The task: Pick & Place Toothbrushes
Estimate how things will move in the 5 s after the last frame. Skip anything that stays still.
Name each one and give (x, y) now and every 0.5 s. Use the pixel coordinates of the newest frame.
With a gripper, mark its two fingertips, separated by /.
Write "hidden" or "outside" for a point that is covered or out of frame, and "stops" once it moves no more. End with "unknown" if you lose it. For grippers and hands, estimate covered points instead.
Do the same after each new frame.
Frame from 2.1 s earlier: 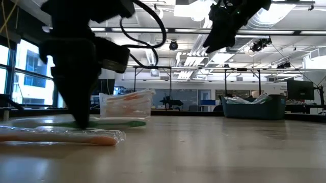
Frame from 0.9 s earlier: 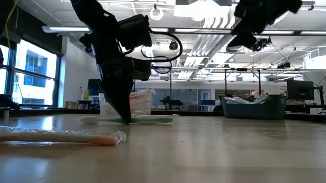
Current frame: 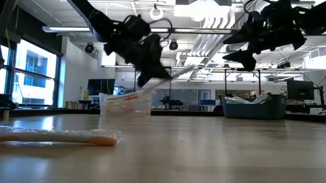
wrapped green toothbrush: (166, 81) (189, 46) (195, 39) (195, 39) (195, 39) (195, 39) (197, 38) stops
robot's left gripper: (168, 83)/(168, 82) (193, 41)/(193, 40) (198, 35)/(198, 35) (198, 36)/(198, 36) (198, 36)/(198, 36) (198, 36)/(198, 36) (201, 35)/(201, 34) (201, 35)/(201, 35) (200, 36)/(201, 35) (199, 38)/(201, 34) (198, 40)/(202, 34)
robot's right gripper: (223, 43)/(222, 57) (217, 33)/(216, 46) (203, 30)/(203, 42) (200, 27)/(200, 39) (201, 25)/(200, 34) (201, 26)/(200, 35) (201, 26)/(200, 36) (201, 28)/(200, 33) (200, 30)/(200, 31) stops

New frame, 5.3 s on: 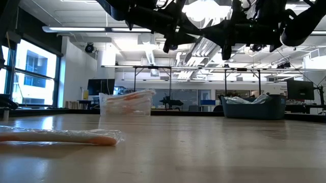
wrapped green toothbrush: (199, 40) (199, 40) (199, 41) (198, 44) (214, 48) (230, 51) (243, 65) (247, 80) (244, 87) (241, 92) (238, 98)
robot's left gripper: (198, 40)/(202, 34) (198, 40)/(202, 34) (198, 41)/(201, 35) (180, 40)/(183, 35) (157, 35)/(160, 29) stops
robot's right gripper: (200, 32)/(200, 33) (200, 32)/(200, 33) (200, 32)/(200, 33) (200, 37)/(200, 38) (208, 45)/(208, 45) (224, 47)/(225, 48) (244, 67)/(244, 67) (244, 79)/(245, 79) (244, 84)/(245, 84) (243, 85)/(247, 84) (241, 85)/(248, 84)

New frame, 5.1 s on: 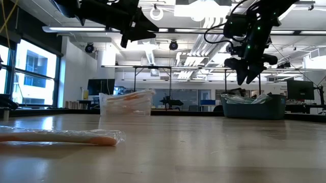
robot's left gripper: (156, 35)/(159, 30) (156, 35)/(159, 30) (156, 36)/(159, 30) (156, 36)/(159, 30) (156, 36)/(159, 29) (156, 36)/(159, 29) (156, 36)/(159, 29) (157, 31)/(160, 25) (157, 31)/(159, 25) (140, 29)/(142, 23) (112, 21)/(112, 14)
robot's right gripper: (241, 85)/(248, 84) (237, 80)/(245, 80) (226, 55)/(232, 59) (211, 22)/(214, 31) (209, 20)/(211, 29) (209, 19)/(211, 28) (208, 16)/(209, 24) (205, 16)/(206, 23) (190, 23)/(191, 30) (191, 24)/(192, 31) (191, 27)/(193, 33)

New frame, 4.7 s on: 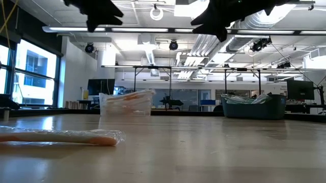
wrapped orange toothbrush: (56, 137) (56, 137) (56, 137) (56, 137) (56, 137) (58, 134) (61, 110) (64, 86) (73, 67) (108, 64) (136, 64)
robot's left gripper: (125, 24)/(126, 17) (106, 29)/(106, 22) (110, 62)/(110, 55) (95, 81)/(86, 73) (38, 115)/(18, 115) (29, 148)/(5, 154) (17, 156)/(0, 161) (21, 140)/(18, 141) (97, 68)/(97, 68) (132, 52)/(132, 52) (137, 63)/(138, 64)
robot's right gripper: (191, 25)/(193, 32) (191, 28)/(194, 34) (195, 37)/(197, 41) (201, 47)/(203, 51) (202, 49)/(204, 53) (202, 49)/(204, 53) (202, 50)/(204, 54) (203, 49)/(205, 53) (208, 36)/(210, 41) (215, 39)/(216, 43) (214, 40)/(217, 45)

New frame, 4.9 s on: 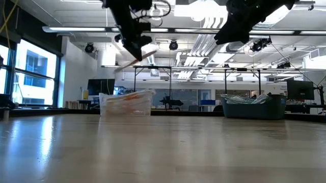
wrapped orange toothbrush: (136, 61) (134, 77) (132, 94) stops
robot's left gripper: (140, 59)/(140, 59) (138, 79)/(138, 79) (132, 92)/(133, 92) (133, 92)/(135, 93) (138, 88)/(140, 91) (154, 61)/(156, 64) (167, 48)/(169, 50) (171, 46)/(174, 48) (178, 44)/(181, 42) (177, 33)/(180, 30) (168, 20)/(170, 16)
robot's right gripper: (215, 40)/(216, 44) (213, 40)/(216, 43) (213, 40)/(216, 43) (213, 40)/(216, 43) (213, 40)/(216, 43) (213, 40)/(216, 43) (213, 39)/(216, 43) (213, 39)/(216, 43) (217, 29)/(219, 33) (240, 14)/(241, 20) (262, 8)/(264, 14)

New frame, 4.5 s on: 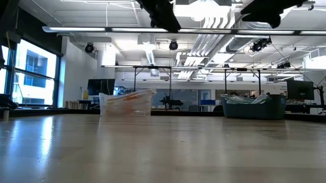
robot's left gripper: (177, 33)/(180, 30) (168, 20)/(170, 16) (154, 16)/(156, 12) (132, 15)/(134, 9) (104, 6)/outside (86, 14)/(86, 8) (77, 24)/(77, 17) (75, 34)/(77, 29) (83, 58)/(87, 54) (87, 63)/(88, 59) (87, 66)/(88, 63)
robot's right gripper: (240, 14)/(241, 20) (262, 8)/(264, 14) (280, 5)/(281, 12) (281, 5)/(283, 12) (281, 6)/(283, 13) (281, 11)/(283, 17) (281, 11)/(283, 17) (281, 11)/(283, 17) (281, 9)/(283, 16) (281, 10)/(283, 16) (281, 4)/(283, 12)

